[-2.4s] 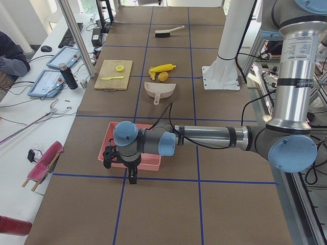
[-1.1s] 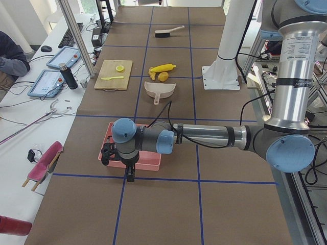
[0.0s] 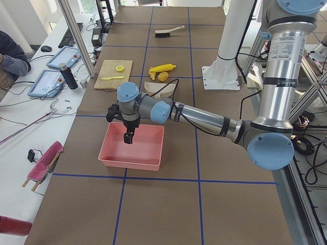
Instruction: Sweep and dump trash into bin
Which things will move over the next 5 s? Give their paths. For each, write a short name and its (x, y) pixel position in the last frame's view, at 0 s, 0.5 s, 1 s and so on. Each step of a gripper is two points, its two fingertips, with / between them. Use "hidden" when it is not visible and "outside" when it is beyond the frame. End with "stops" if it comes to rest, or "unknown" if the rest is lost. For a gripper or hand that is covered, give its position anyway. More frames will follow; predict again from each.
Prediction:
hand brush with black bristles: (168, 33) (168, 33) (168, 33) (168, 33) (168, 33) (168, 33) (168, 33) (168, 33) (165, 29) (163, 28) (160, 35)
robot's left gripper: (134, 129)/(142, 116) (143, 109)/(152, 100) (145, 101)/(156, 94) (145, 96)/(158, 91) (145, 95)/(159, 93) (148, 94)/(161, 93) (146, 96)/(159, 97) (147, 98)/(160, 99) (149, 100)/(162, 101) (150, 101)/(163, 102) (151, 102)/(164, 102)
robot's right gripper: (165, 8)/(165, 5) (172, 17)/(171, 12) (176, 24)/(174, 20) (177, 30)/(175, 25) (178, 34)/(177, 29) (179, 35)/(178, 31) (179, 34)/(178, 31) (179, 34)/(178, 31) (177, 31)/(176, 30) (173, 29)/(173, 28) (167, 34)/(167, 32)

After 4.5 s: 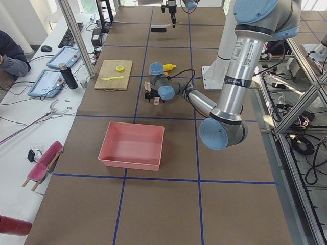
hand brush with black bristles: (163, 28) (160, 34) (157, 41) (160, 47) (165, 53) (167, 58) (167, 63) (167, 66) (167, 69) (167, 72) (167, 74)
yellow toy corn cob: (162, 68) (162, 68) (162, 68) (162, 68) (162, 68) (163, 68) (163, 68) (164, 71) (165, 74) (167, 77) (166, 78)
robot's right gripper: (174, 29)/(174, 28) (167, 33)/(167, 32) (169, 41)/(169, 40) (174, 50)/(174, 48) (179, 56)/(179, 54) (179, 61)/(179, 59) (176, 65)/(176, 63) (175, 69)/(175, 67) (177, 72)/(177, 70) (177, 74)/(177, 72) (176, 77)/(176, 75)

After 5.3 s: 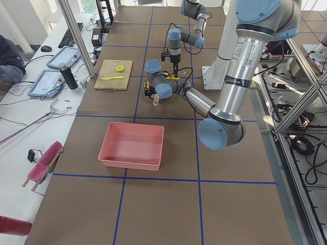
hand brush with black bristles: (168, 76) (169, 79) (168, 78) (168, 77) (168, 70) (168, 60) (168, 53) (169, 51) (169, 50) (168, 46) (168, 42)
yellow toy corn cob: (166, 79) hidden hidden (166, 82) (165, 82) (165, 82) (164, 82) (162, 81) (158, 82) stops
robot's left gripper: (151, 98)/(162, 98) (151, 99)/(162, 98) (150, 100)/(161, 100) (150, 101)/(160, 100) (150, 102)/(160, 101) (152, 102)/(157, 102) (153, 102)/(155, 102) stops
robot's right gripper: (176, 79)/(176, 77) (177, 82)/(177, 80) (176, 82)/(177, 81) (175, 81)/(175, 80) (175, 69)/(176, 68) (180, 60)/(180, 59) (182, 55)/(182, 53) (183, 53)/(183, 51) (183, 53)/(183, 51) (182, 48)/(181, 46) (181, 45)/(181, 43)

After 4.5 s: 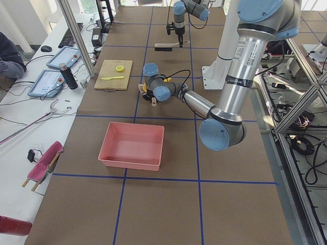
hand brush with black bristles: (168, 46) (168, 43) (168, 39) (168, 36) (166, 36) (164, 35) (163, 37) (163, 39) stops
beige dustpan: (154, 90) (153, 90) (152, 89) (150, 88) (144, 85) (137, 83) (131, 91) (123, 107) (125, 122) (130, 137) (126, 148)
yellow toy corn cob: (158, 82) (157, 81) (157, 81) (154, 80) (146, 79) (139, 78) (133, 86) (129, 100) (132, 114) (137, 129) (135, 137)
tan toy ginger root: (145, 88) (145, 87) (144, 86) (142, 84) (135, 81) (129, 77) (123, 86) (117, 101) (120, 116) (126, 129) (125, 138)
orange-brown toy potato: hidden hidden hidden hidden hidden hidden hidden (120, 109) (123, 119) (128, 133) hidden
robot's left gripper: (154, 102)/(154, 102) (154, 102)/(154, 102) (153, 99)/(154, 99) (153, 96)/(153, 96) (153, 92)/(153, 92) (144, 88)/(145, 88) (134, 97)/(135, 97) (133, 113)/(133, 113) (143, 130)/(143, 130) (146, 147)/(147, 147) (143, 160)/(143, 160)
robot's right gripper: (182, 48)/(181, 46) (181, 45)/(181, 43) (181, 42)/(180, 40) (181, 34)/(180, 32) (178, 34)/(177, 32) (176, 36)/(176, 34) (175, 39)/(175, 37) (174, 41)/(174, 39) (174, 41)/(174, 39) (173, 41)/(173, 36) (163, 31)/(163, 26)

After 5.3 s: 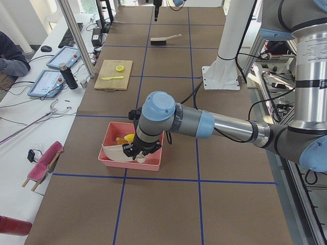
beige dustpan: (121, 153) (127, 138) (133, 123) (139, 108) (147, 100) (155, 93) (157, 90) (159, 88) (161, 85) stops
yellow toy corn cob: (130, 138) (127, 142) (124, 145) (122, 149) stops
robot's left gripper: (138, 158)/(138, 158) (134, 156)/(135, 156) (139, 139)/(139, 139) (142, 114)/(142, 114) (146, 102)/(146, 102) (152, 98)/(152, 98) (153, 92)/(153, 92) (157, 89)/(157, 89) (159, 89)/(159, 89) (159, 89)/(160, 89) (153, 87)/(164, 88)
robot's right gripper: (157, 22)/(158, 18) (155, 13)/(154, 7) (155, 11)/(154, 6) (153, 10)/(154, 6) (156, 3)/(158, 0) (158, 3)/outside (160, 4)/(162, 0) (160, 4)/(162, 1) (159, 8)/(159, 5) stops

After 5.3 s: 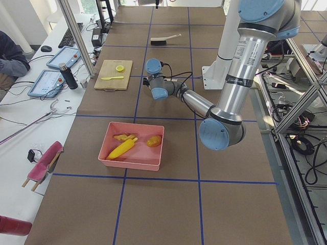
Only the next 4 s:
robot's left gripper: (149, 86)/(162, 87) (126, 99)/(140, 97) (112, 133)/(126, 125) (130, 171)/(138, 154) (139, 182)/(143, 163) (138, 183)/(141, 163) (136, 181)/(139, 162) stops

